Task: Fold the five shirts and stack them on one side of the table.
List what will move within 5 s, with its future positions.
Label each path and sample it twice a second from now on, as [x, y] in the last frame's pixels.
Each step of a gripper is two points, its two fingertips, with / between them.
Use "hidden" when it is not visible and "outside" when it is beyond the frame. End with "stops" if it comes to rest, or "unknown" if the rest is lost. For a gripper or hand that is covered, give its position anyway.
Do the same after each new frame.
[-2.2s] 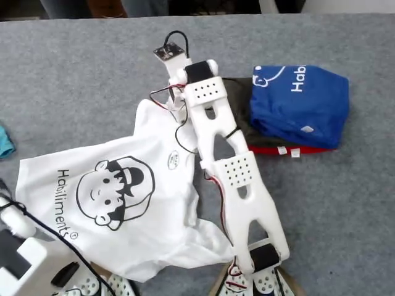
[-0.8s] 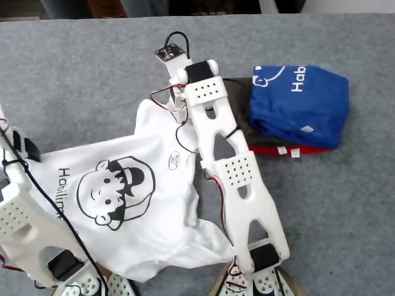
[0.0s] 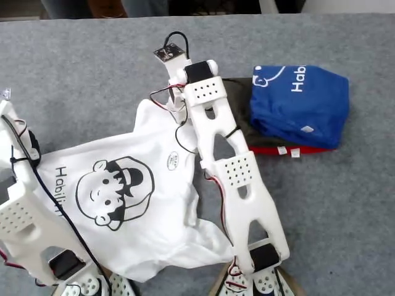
white printed T-shirt: [127, 199] [120, 202] [118, 207] [120, 209] [130, 218] [133, 219] stops
left gripper: [36, 165]/[31, 166] [10, 194]/[6, 197] [11, 221]/[7, 223] [11, 219]/[8, 222] [22, 214]/[18, 217] [29, 209]/[25, 212] [35, 204]/[31, 207] [43, 201]/[38, 204] [45, 203]/[41, 207] stops
right gripper: [188, 125]/[194, 123] [164, 113]/[169, 111] [148, 128]/[153, 125] [164, 150]/[170, 146] [205, 178]/[211, 173] [202, 166]/[212, 160] [188, 143]/[202, 136] [171, 129]/[188, 122] [164, 137]/[180, 130] [163, 141]/[177, 134] [165, 143]/[175, 138]

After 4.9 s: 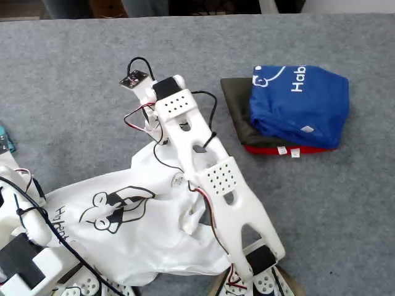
white printed T-shirt: [135, 218] [135, 218] [133, 216] [128, 204] [121, 176] [126, 148] [135, 135] [129, 154] [138, 189] [139, 195] [136, 197]
left gripper: [45, 204]/[41, 207] [46, 203]/[41, 207] [45, 198]/[40, 201] [27, 178]/[24, 181] [1, 152]/[0, 155] outside outside outside [52, 198]/[47, 201] [77, 204]/[66, 208] [51, 194]/[32, 205]
right gripper: [165, 143]/[175, 138] [167, 142]/[172, 139] [165, 139]/[170, 136] [163, 111]/[168, 108] [168, 60]/[176, 56] [194, 29]/[207, 24] [221, 15]/[236, 11] [213, 42]/[227, 38] [197, 131]/[205, 128] [193, 166]/[200, 163] [188, 162]/[194, 158]

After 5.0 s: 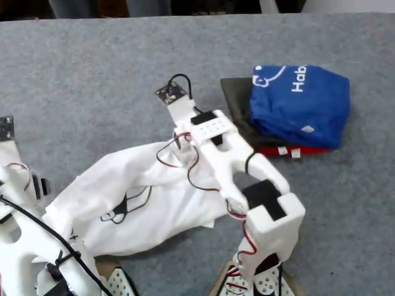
white printed T-shirt: [136, 197] [136, 197] [136, 197] [136, 197] [136, 197] [136, 197] [136, 197] [134, 195] [124, 186] [123, 140] [128, 108]
left gripper: [51, 194]/[32, 205] [67, 239]/[49, 237] [62, 236]/[45, 232] [56, 234]/[41, 228] [60, 236]/[44, 229] [67, 240]/[53, 232] [71, 242]/[60, 235] [63, 231]/[58, 229] [31, 188]/[26, 189] outside outside
right gripper: [188, 162]/[194, 158] [188, 161]/[194, 158] [187, 159]/[193, 156] [187, 157]/[192, 154] [186, 157]/[192, 154] [186, 157]/[192, 154] [186, 157]/[192, 154] [186, 151]/[191, 148] [184, 125]/[189, 122] [196, 38]/[206, 37] [244, 0]/[262, 0]

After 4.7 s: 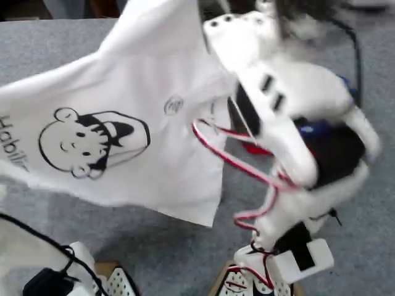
white printed T-shirt: [128, 118] [127, 101] [128, 113] [129, 124] [134, 135] [139, 145] [145, 155] [143, 158] [139, 158] stops
left gripper: outside outside outside [23, 92]/[19, 96] [27, 111]/[22, 114] [32, 133]/[27, 136] [37, 156]/[32, 159] [44, 166]/[32, 171] [50, 174]/[31, 181] [54, 179]/[38, 188] [68, 171]/[52, 183]
right gripper: [202, 1]/[215, 0] [272, 0]/[293, 0] [233, 2]/[249, 1] [194, 4]/[204, 2] [187, 20]/[196, 18] [189, 40]/[197, 37] [192, 60]/[198, 57] [189, 94]/[196, 92] [187, 126]/[193, 124] [188, 132]/[194, 129] [188, 132]/[194, 129]

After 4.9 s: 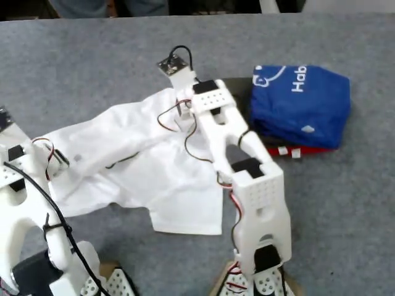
left gripper: [68, 169]/[52, 183] [67, 179]/[50, 184] [70, 183]/[54, 184] [74, 185]/[58, 184] [80, 180]/[63, 182] [86, 179]/[68, 183] [88, 182]/[72, 184] [86, 182]/[74, 184] [81, 181]/[74, 182] [76, 178]/[71, 179] [55, 165]/[50, 167]
right gripper: [188, 132]/[194, 129] [188, 132]/[194, 129] [188, 132]/[194, 129] [188, 132]/[194, 129] [188, 132]/[194, 129] [188, 132]/[194, 129] [188, 132]/[194, 129] [188, 132]/[194, 129] [188, 130]/[194, 128] [188, 126]/[194, 124] [192, 93]/[199, 90]

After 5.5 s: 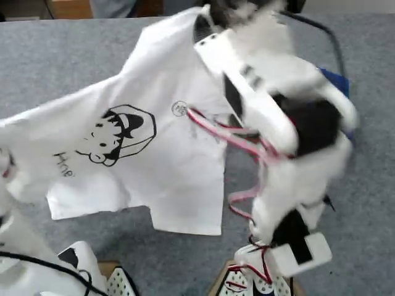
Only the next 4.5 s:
white printed T-shirt: [127, 137] [124, 141] [121, 145] [119, 146] [118, 141] [117, 137] [119, 148] [118, 160] [116, 164] [116, 165]
left gripper: [7, 138]/[2, 142] [5, 130]/[2, 134] [3, 122]/[1, 126] [4, 114]/[2, 118] [12, 105]/[9, 109] [19, 96]/[15, 99] [30, 140]/[25, 142] [31, 177]/[26, 180] [29, 194]/[24, 197] [28, 200]/[23, 203]
right gripper: [201, 16]/[212, 10] [200, 12]/[211, 7] [199, 9]/[210, 4] [197, 15]/[207, 11] [193, 37]/[202, 33] [190, 58]/[197, 55] [183, 94]/[190, 91] [187, 147]/[193, 143] [192, 182]/[198, 178] [192, 196]/[199, 192]

